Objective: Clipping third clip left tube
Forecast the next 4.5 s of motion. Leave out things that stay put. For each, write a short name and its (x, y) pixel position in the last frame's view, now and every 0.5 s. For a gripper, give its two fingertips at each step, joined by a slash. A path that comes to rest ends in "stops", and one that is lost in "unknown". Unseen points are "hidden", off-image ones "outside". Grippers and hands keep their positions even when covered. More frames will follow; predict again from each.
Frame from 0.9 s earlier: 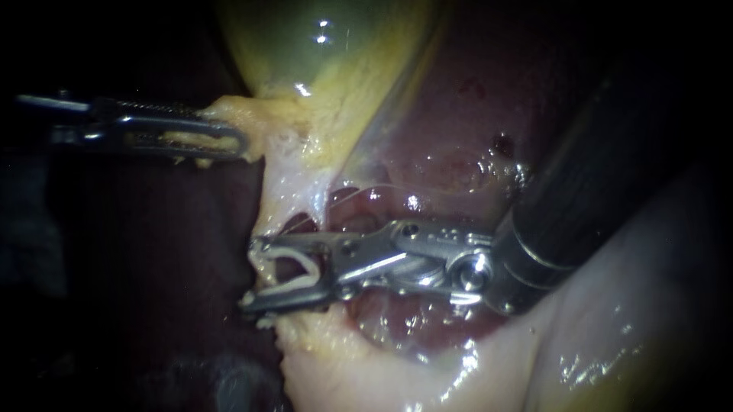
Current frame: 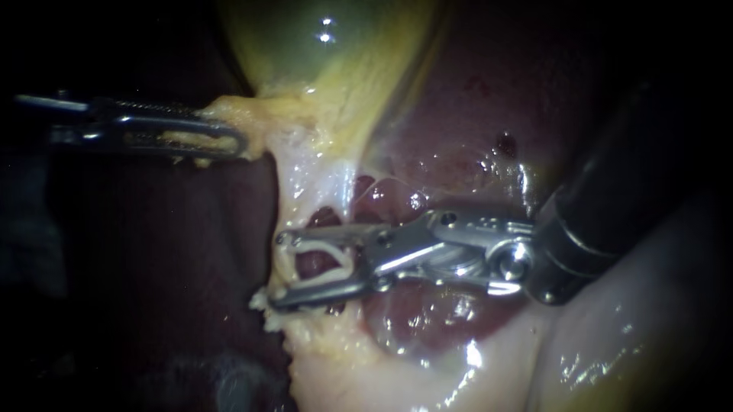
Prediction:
white surgical clip: (317, 265) (334, 258) (351, 250) (350, 243) (321, 238) (299, 231) (297, 217) (288, 218) (282, 219) (278, 220)
pale tissue tube (cystic duct): (287, 248) (295, 245) (303, 241) (307, 239) (306, 239) (306, 238) (310, 231) (304, 230) (301, 232) (299, 233)
right gripper: (278, 238)/(270, 301) (298, 231)/(290, 292) (318, 225)/(310, 283) (318, 220)/(310, 275) (288, 218)/(279, 266) (265, 212)/(254, 255) (264, 197)/(253, 239) (249, 199)/(242, 240) (239, 207)/(236, 232) (234, 212)/(233, 228)

